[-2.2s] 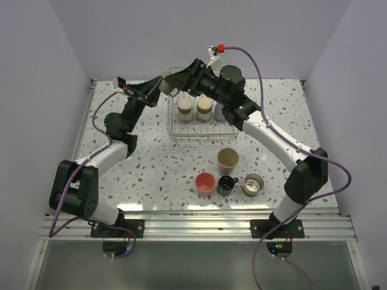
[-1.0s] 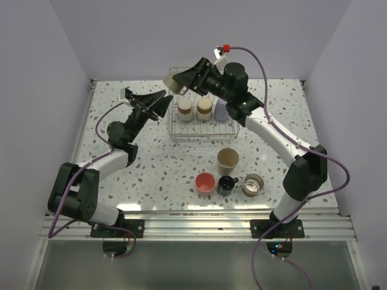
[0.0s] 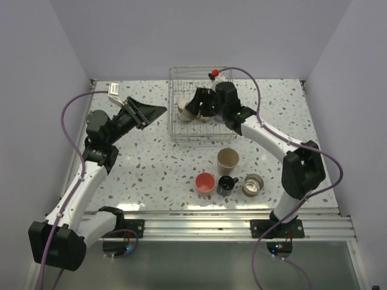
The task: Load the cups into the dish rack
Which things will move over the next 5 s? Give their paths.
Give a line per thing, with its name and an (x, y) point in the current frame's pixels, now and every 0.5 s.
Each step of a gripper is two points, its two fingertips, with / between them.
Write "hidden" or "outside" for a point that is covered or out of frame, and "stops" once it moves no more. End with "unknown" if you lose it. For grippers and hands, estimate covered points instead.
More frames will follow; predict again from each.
small beige mug: (189, 112) (187, 121) (184, 123) (181, 124) stops
dark blue mug: (226, 185) (226, 185) (226, 185) (226, 185) (226, 185) (226, 185) (226, 185) (226, 185) (226, 185) (227, 185) (238, 177)
pink cup: (205, 184) (205, 184) (205, 184) (205, 184) (205, 184) (205, 184) (205, 184) (205, 184) (204, 185) (201, 193) (199, 211)
robot's left gripper: (163, 110)/(165, 107) (161, 111)/(164, 109) (160, 112)/(165, 109) (160, 112)/(165, 110) (159, 113)/(164, 111) (151, 113)/(157, 112) (195, 145)/(202, 148) (223, 167)/(229, 172) (219, 179)/(224, 184) (218, 184)/(219, 185) (231, 173)/(231, 174)
robot's right gripper: (187, 107)/(199, 107) (182, 118)/(194, 116) (177, 122)/(188, 119) (174, 123)/(185, 120) (173, 127)/(187, 122) (177, 114)/(196, 108) (214, 112)/(238, 109) (243, 133)/(268, 133) (256, 131)/(283, 132) (256, 128)/(283, 130) (256, 124)/(284, 126)

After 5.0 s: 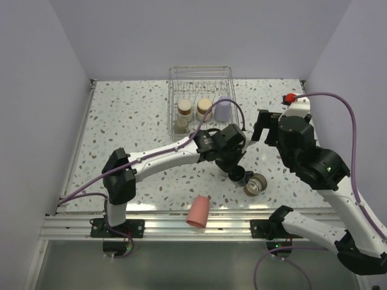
dark blue mug: (239, 176) (219, 123) (190, 79) (186, 74) (185, 75) (193, 78) (204, 88) (203, 108) (201, 118) (200, 124) (201, 124)
robot's left gripper: (233, 171)/(234, 171) (200, 110)/(200, 110) (185, 80)/(185, 80) (182, 74)/(182, 74) (186, 78)/(186, 78) (182, 80)/(185, 76) (154, 108)/(165, 103) (151, 114)/(161, 110) (153, 116)/(163, 112) stops
robot's right gripper: (256, 123)/(284, 125) (234, 96)/(258, 98) (194, 92)/(206, 98) (190, 76)/(196, 81) (185, 63)/(189, 68) (187, 63)/(194, 69) (196, 83)/(209, 85) (197, 107)/(210, 107) (192, 113)/(205, 112) (194, 118)/(208, 116) (193, 119)/(206, 117)

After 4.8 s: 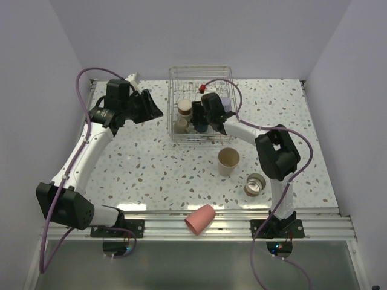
pink cup: (200, 219) (200, 219) (200, 219) (200, 219) (200, 219) (201, 219) (203, 219) (205, 220) (210, 221) (207, 200) (186, 132)
robot's left gripper: (153, 116)/(162, 114) (153, 118)/(161, 115) (150, 122)/(159, 120) (171, 155)/(181, 155) (183, 215)/(194, 219) (191, 224)/(204, 224) (189, 228)/(202, 228) (194, 222)/(207, 221) (205, 211)/(208, 211) (211, 202)/(211, 202) (180, 124)/(180, 124)
robot's right gripper: (194, 119)/(207, 117) (193, 120)/(206, 117) (194, 121)/(211, 118) (202, 103)/(223, 100) (219, 107)/(242, 107) (222, 117)/(246, 116) (222, 124)/(245, 123) (222, 126)/(245, 125) (222, 128)/(245, 127) (223, 129)/(246, 128) (220, 94)/(244, 96)

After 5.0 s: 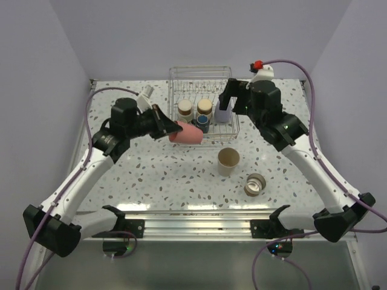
pink cup: (186, 134) (190, 98) (190, 78) (197, 76) (209, 96) (220, 110) (225, 114) (225, 119) (223, 123) stops
robot's left gripper: (182, 129)/(182, 129) (177, 86)/(177, 86) (176, 75)/(176, 75) (185, 74)/(185, 74) (178, 94)/(182, 86) (167, 112)/(178, 105) (167, 116)/(179, 110) (167, 117)/(179, 112) (167, 116)/(179, 111) (164, 119)/(177, 114) (175, 122)/(190, 123)
robot's right gripper: (221, 95)/(245, 97) (204, 75)/(216, 86) (199, 66)/(204, 78) (200, 65)/(203, 75) (208, 84)/(219, 91) (221, 99)/(236, 102) (223, 106)/(238, 108) (222, 111)/(237, 113) (217, 118)/(232, 119) (214, 119)/(233, 120) (222, 106)/(243, 108)

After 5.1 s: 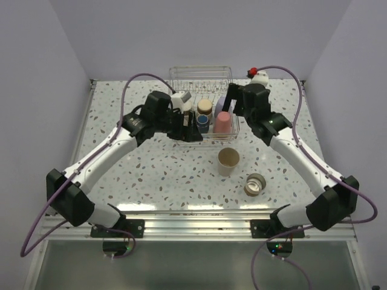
tall beige cup: (228, 161) (228, 161) (228, 161) (224, 142) (196, 63) (191, 56) (189, 53) (196, 64) (208, 68) (217, 73) (219, 75)
robot's left gripper: (188, 136)/(203, 139) (207, 157)/(221, 160) (220, 151)/(224, 152) (219, 143)/(219, 143) (178, 66)/(178, 66) (176, 59)/(176, 59) (178, 63)/(177, 61) (160, 90)/(164, 82) (157, 108)/(164, 102) (160, 114)/(166, 109) (161, 115)/(166, 110)
robot's right gripper: (226, 101)/(249, 104) (240, 111)/(264, 116) (246, 115)/(269, 120) (241, 109)/(264, 114) (218, 53)/(229, 66) (204, 37)/(205, 51) (196, 40)/(200, 50) (203, 44)/(215, 51) (209, 55)/(222, 59) (219, 57)/(231, 62) (217, 61)/(230, 64)

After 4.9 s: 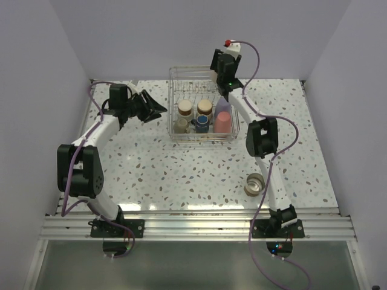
cream and brown metal cup: (255, 185) (255, 185) (255, 185) (255, 185) (255, 185) (255, 185) (254, 185) (249, 178) (221, 106) (210, 78) (208, 73)
robot's left gripper: (161, 115)/(166, 110) (162, 115)/(167, 110) (168, 115)/(174, 111) (208, 141)/(217, 143) (235, 174)/(243, 179) (240, 180)/(248, 186) (247, 178)/(253, 182) (248, 180)/(248, 180) (216, 110)/(216, 110) (201, 77)/(200, 77) (200, 72)/(200, 72)
robot's right gripper: (218, 60)/(231, 63) (213, 72)/(231, 74) (222, 57)/(243, 60) (249, 49)/(273, 57) (272, 88)/(298, 97) (277, 93)/(303, 103) (274, 96)/(300, 105) (273, 99)/(299, 107) (245, 78)/(264, 86) (225, 64)/(229, 77) (220, 64)/(222, 77)

